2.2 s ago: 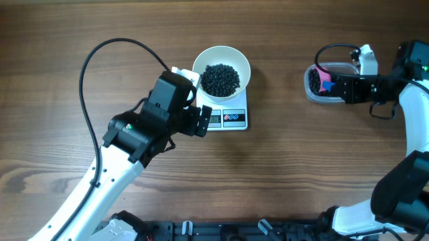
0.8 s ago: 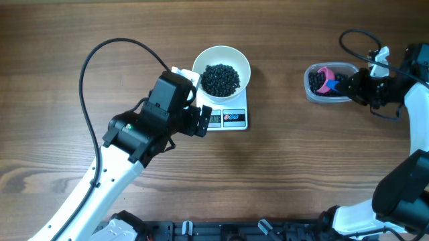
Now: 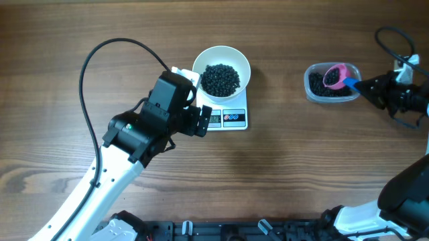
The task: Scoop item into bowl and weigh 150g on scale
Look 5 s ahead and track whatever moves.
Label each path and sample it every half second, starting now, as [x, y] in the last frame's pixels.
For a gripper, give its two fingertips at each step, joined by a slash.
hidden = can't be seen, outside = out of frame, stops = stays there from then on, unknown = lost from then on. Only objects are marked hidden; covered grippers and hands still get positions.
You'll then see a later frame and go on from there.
pink scoop with blue handle: [340, 78] [343, 72] [327, 58] [284, 46] [248, 47] [231, 50] [230, 55] [226, 60] [230, 55] [224, 52] [253, 58]
right gripper: [354, 86]/[356, 82] [359, 84]/[361, 80] [346, 72]/[348, 68] [306, 60]/[308, 55] [268, 60]/[270, 55] [249, 62]/[251, 58] [245, 68]/[247, 64] [241, 72]/[243, 68] [244, 68]/[246, 65] [237, 66]/[239, 63] [264, 71]/[265, 67]

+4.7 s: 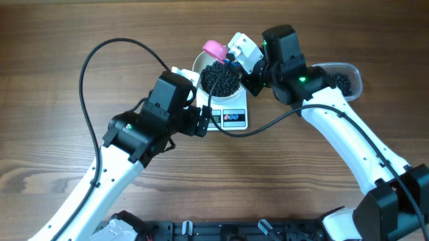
pink scoop with blue handle: [218, 53] [276, 61] [335, 69] [347, 73] [345, 77] [334, 79] [324, 79] [324, 80] [325, 80] [326, 80] [334, 80]
right gripper: [231, 67]/[233, 64] [286, 73]/[287, 69] [340, 79]/[340, 75] [350, 84]/[350, 79] [347, 87]/[347, 82] [339, 86]/[339, 82] [330, 86]/[330, 81] [329, 85]/[329, 80] [332, 86]/[333, 82] [336, 88]/[337, 83] [345, 87]/[347, 83]

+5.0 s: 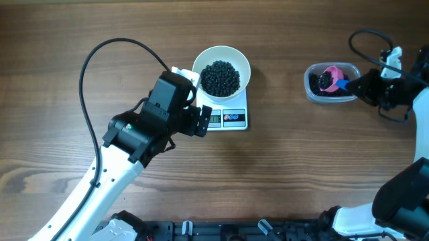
pink scoop with blue handle: [334, 80] [338, 75] [318, 60] [291, 58] [262, 58] [233, 59] [223, 58] [219, 57] [229, 42] [281, 47] [334, 64]
right gripper: [345, 87]/[347, 83] [352, 84]/[354, 80] [336, 73]/[338, 69] [310, 70]/[312, 66] [280, 70]/[282, 66] [251, 70]/[253, 66] [239, 69]/[241, 65] [233, 68]/[235, 64] [242, 56]/[244, 52] [291, 60]/[293, 56] [340, 75]/[341, 71]

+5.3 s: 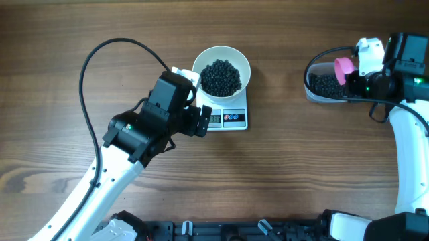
pink scoop with blue handle: [345, 71] [337, 82] [330, 81] [322, 80] [325, 82] [327, 81] [329, 79] [326, 77] [328, 75] [330, 70] [307, 60]
right gripper: [347, 81]/[348, 76] [340, 88]/[340, 83] [335, 88]/[335, 83] [329, 88]/[329, 83] [332, 91]/[333, 86] [336, 89]/[337, 85] [341, 87]/[343, 83] [339, 86]/[341, 82] [343, 84]/[345, 80] [346, 80]/[348, 76] [326, 71]/[328, 67]

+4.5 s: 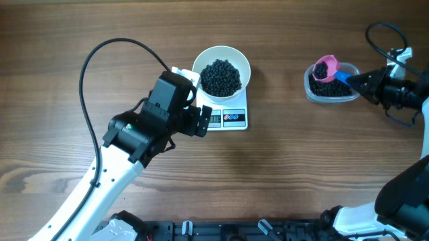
pink scoop with blue handle: [330, 70] [307, 60] [285, 49] [263, 38] [243, 47] [230, 54] [225, 56] [248, 54] [310, 49] [338, 52] [298, 24]
right gripper: [346, 80]/[348, 76] [326, 71]/[328, 67] [305, 62]/[308, 57] [285, 52]/[288, 48] [260, 61]/[262, 57] [244, 67]/[246, 63] [240, 69]/[242, 65] [262, 67]/[264, 63] [319, 63]/[321, 59] [346, 66]/[348, 62] [314, 44]/[317, 40]

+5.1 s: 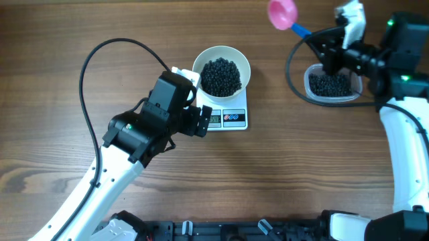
pink scoop with blue handle: [287, 17] [263, 29] [240, 40] [236, 42] [238, 43] [237, 48] [232, 54] [231, 63] [229, 66] [225, 68] [222, 68]
right gripper: [305, 39]/[308, 35] [280, 47]/[282, 43] [255, 55]/[257, 51] [251, 56]/[253, 52] [252, 57]/[254, 53] [251, 62]/[253, 58] [245, 67]/[247, 63] [243, 74]/[245, 69] [240, 76]/[242, 72] [237, 77]/[239, 73] [235, 76]/[236, 72]

